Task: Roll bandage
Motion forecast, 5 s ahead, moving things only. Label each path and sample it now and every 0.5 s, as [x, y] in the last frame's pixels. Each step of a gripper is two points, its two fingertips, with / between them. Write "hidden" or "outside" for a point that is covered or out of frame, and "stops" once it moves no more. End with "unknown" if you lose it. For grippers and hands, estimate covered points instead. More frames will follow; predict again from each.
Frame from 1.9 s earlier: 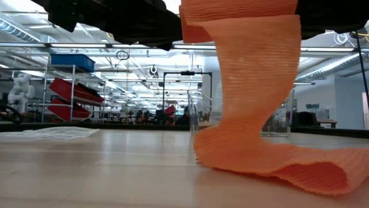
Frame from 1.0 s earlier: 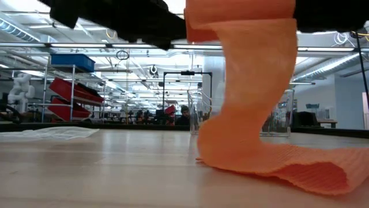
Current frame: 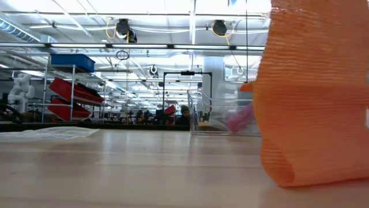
orange bandage: [320, 87] [283, 84] [273, 81] [263, 78] [253, 75] [249, 74] [249, 74] [247, 73] [246, 72] [245, 72] [262, 13]
robot's left gripper: outside outside outside outside outside outside outside outside outside outside [194, 24]/[194, 24]
robot's right gripper: outside outside outside outside outside outside outside outside [276, 21]/[272, 34] [253, 28]/[249, 38] outside

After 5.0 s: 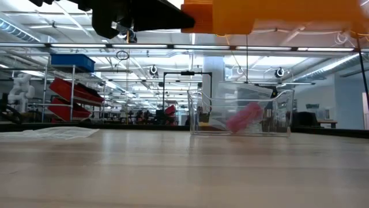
orange bandage: [262, 13] [246, 13] [263, 29] [276, 48] [269, 60] [263, 73] [254, 77] [244, 75] [239, 72] [230, 61] [236, 39]
robot's left gripper: [194, 24]/[194, 24] [195, 21]/[194, 21] [191, 30]/[191, 30] [193, 8]/[193, 8] outside outside outside outside outside outside outside
robot's right gripper: outside outside outside outside outside outside/[273, 11] [306, 17]/[298, 37] [261, 45]/[256, 58] [246, 58]/[246, 58] [240, 52]/[240, 52] [245, 19]/[245, 19]

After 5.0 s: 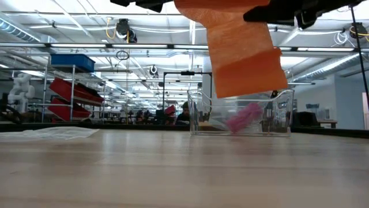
orange bandage: [236, 39] [238, 23] [245, 20] [245, 20] [243, 12] [238, 7] hidden hidden hidden [227, 3] [227, 9]
robot's left gripper: outside [194, 22]/[194, 22] [202, 31]/[201, 31] [203, 35]/[203, 35] [209, 20]/[209, 20] [207, 13]/[207, 14] outside outside outside outside [204, 16]/[203, 16]
robot's right gripper: [245, 19]/[245, 19] outside outside outside outside outside outside outside outside outside outside

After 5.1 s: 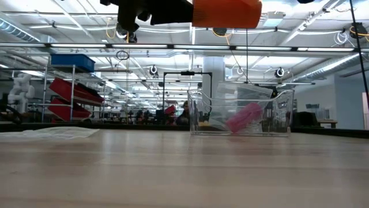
orange bandage: [227, 12] [218, 14] [217, 29] [216, 28] [242, 20] [208, 47] [208, 43] [217, 31] [222, 31] [226, 34] [226, 57]
robot's left gripper: [204, 16]/[204, 17] [197, 25]/[197, 25] [191, 47]/[191, 47] [189, 45]/[188, 46] [192, 30]/[192, 31] [190, 22]/[190, 23] outside outside outside outside outside
robot's right gripper: outside outside outside outside outside outside [304, 36]/[301, 48] [288, 50]/[273, 61] [258, 46]/[247, 52] [242, 44]/[242, 44] [257, 97]/[257, 97]

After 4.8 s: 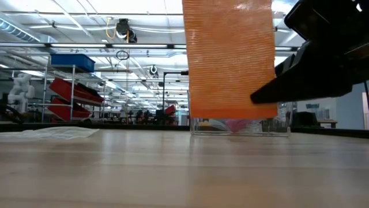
orange bandage: [231, 52] [220, 65] [209, 72] [198, 72] [222, 72] [254, 66] [211, 66] [192, 67] [188, 69] [192, 66] [202, 56]
robot's right gripper: [252, 99]/[252, 99] [282, 78]/[277, 81] [284, 27]/[271, 45] [228, 13]/[223, 25] outside outside [255, 23]/[255, 23] [231, 40]/[231, 40] [244, 34]/[236, 52] [202, 54]/[201, 55] [209, 55]/[209, 55]

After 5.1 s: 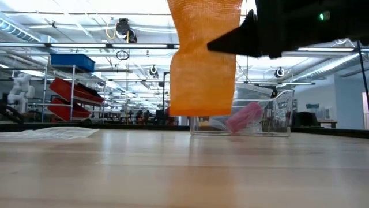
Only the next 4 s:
orange bandage: [205, 52] [221, 25] [223, 9] [222, 1] [239, 0] [250, 0] hidden [222, 17] [231, 16]
robot's left gripper: outside outside outside outside [177, 0]/outside outside outside outside outside
robot's right gripper: [209, 48]/[209, 48] outside outside outside outside outside outside outside outside

